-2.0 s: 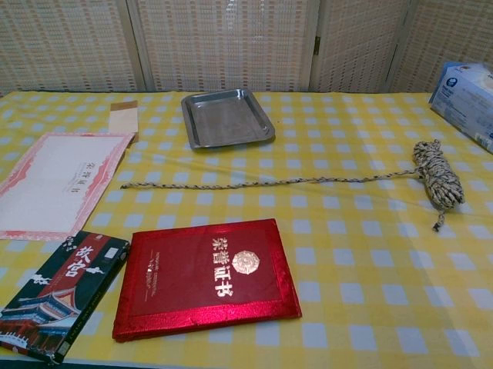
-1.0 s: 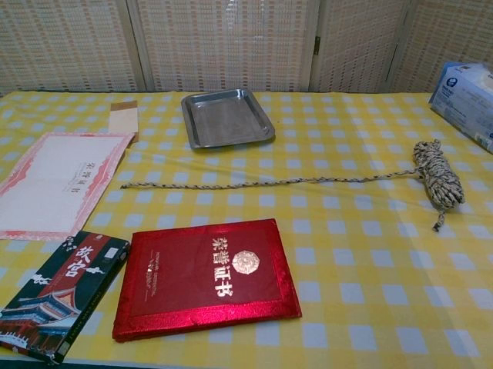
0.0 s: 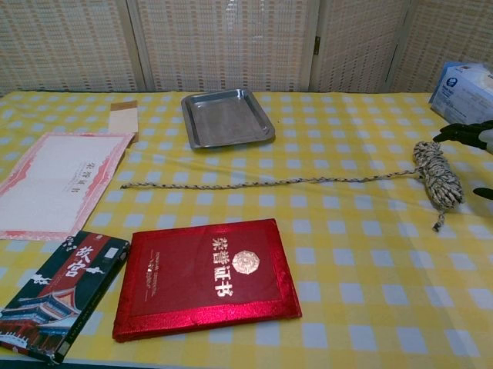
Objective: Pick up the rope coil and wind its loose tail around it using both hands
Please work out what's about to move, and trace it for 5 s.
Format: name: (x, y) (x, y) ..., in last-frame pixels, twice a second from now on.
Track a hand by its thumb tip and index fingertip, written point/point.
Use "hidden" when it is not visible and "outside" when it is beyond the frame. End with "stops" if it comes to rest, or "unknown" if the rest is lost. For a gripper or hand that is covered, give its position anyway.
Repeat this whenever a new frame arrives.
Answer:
speckled rope coil: (437, 175) (422, 171) (416, 168) (417, 167) (417, 167) (418, 169) (418, 171) (411, 168) (401, 164) (392, 149) (392, 135)
left robot hand: outside outside outside outside outside outside outside outside outside (21, 143)/(46, 93) (69, 145)/(84, 115)
right robot hand: (473, 191)/(434, 139) (433, 188)/(394, 139) (395, 172)/(360, 124) (411, 158)/(376, 110) (437, 167)/(404, 132) (430, 178)/(407, 156) (429, 181)/(410, 161) (421, 176)/(404, 159) (410, 169)/(396, 153) (401, 154)/(387, 138) (401, 141)/(386, 124)

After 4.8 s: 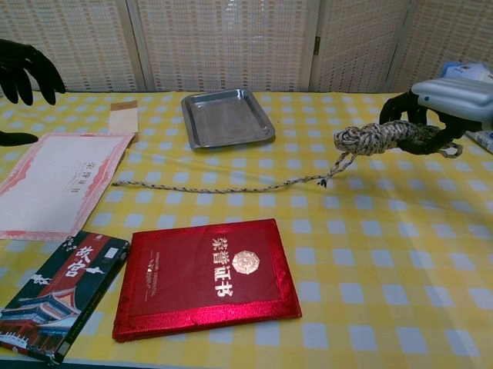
speckled rope coil: (388, 138) (397, 131) (401, 130) (400, 132) (399, 136) (400, 138) (401, 140) (398, 131) (353, 112) (285, 108) (239, 99)
left robot hand: (38, 139)/(53, 104) (106, 151)/(119, 127) (149, 165)/(160, 148) (155, 180)/(163, 166) (151, 187)/(156, 177) (153, 188)/(156, 182) (155, 188)/(155, 184) (156, 178)/(156, 174) (156, 113)/(158, 108) (183, 43)/(184, 37) (222, 12)/(223, 5)
right robot hand: (397, 144)/(382, 127) (406, 137)/(390, 120) (411, 136)/(395, 118) (409, 138)/(393, 120) (408, 141)/(392, 124) (408, 144)/(393, 126) (409, 145)/(394, 128) (407, 138)/(392, 119) (363, 123)/(348, 95) (299, 121)/(285, 88) (254, 114)/(246, 83)

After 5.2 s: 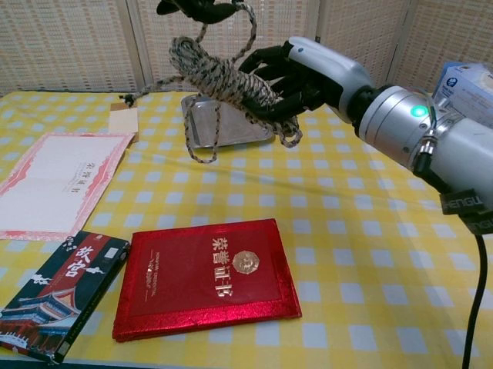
speckled rope coil: (230, 86) (267, 34) (298, 7) (325, 3) (335, 4) (297, 32) (243, 65) (205, 88) (194, 85) (203, 43) (226, 18)
left robot hand: (236, 8)/(238, 2) (192, 57)/(195, 51) (146, 101)/(147, 95) (125, 119)/(126, 115) (122, 124)/(123, 120) (131, 79)/(134, 73) (165, 24)/(167, 19) (206, 8)/(208, 2) (188, 12)/(190, 6) (142, 36)/(143, 30) (109, 73)/(112, 67)
right robot hand: (243, 102)/(240, 73) (271, 54)/(273, 23) (296, 5)/(297, 0) (320, 0)/(320, 0) (333, 0)/(331, 0) (293, 34)/(292, 5) (254, 81)/(256, 46) (218, 103)/(220, 74) (203, 98)/(213, 77) (200, 56)/(219, 42) (217, 13)/(240, 2)

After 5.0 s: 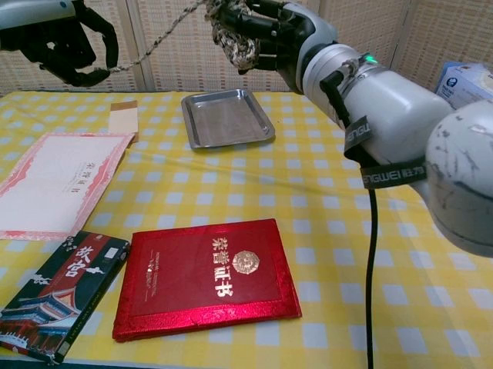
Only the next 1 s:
speckled rope coil: (226, 18) (245, 14) (277, 12)
left robot hand: (109, 73)/(112, 67) (109, 84)/(111, 78) (82, 85)/(88, 52)
right robot hand: (217, 13)/(240, 2) (234, 4)/(254, 0) (266, 0)/(283, 0)

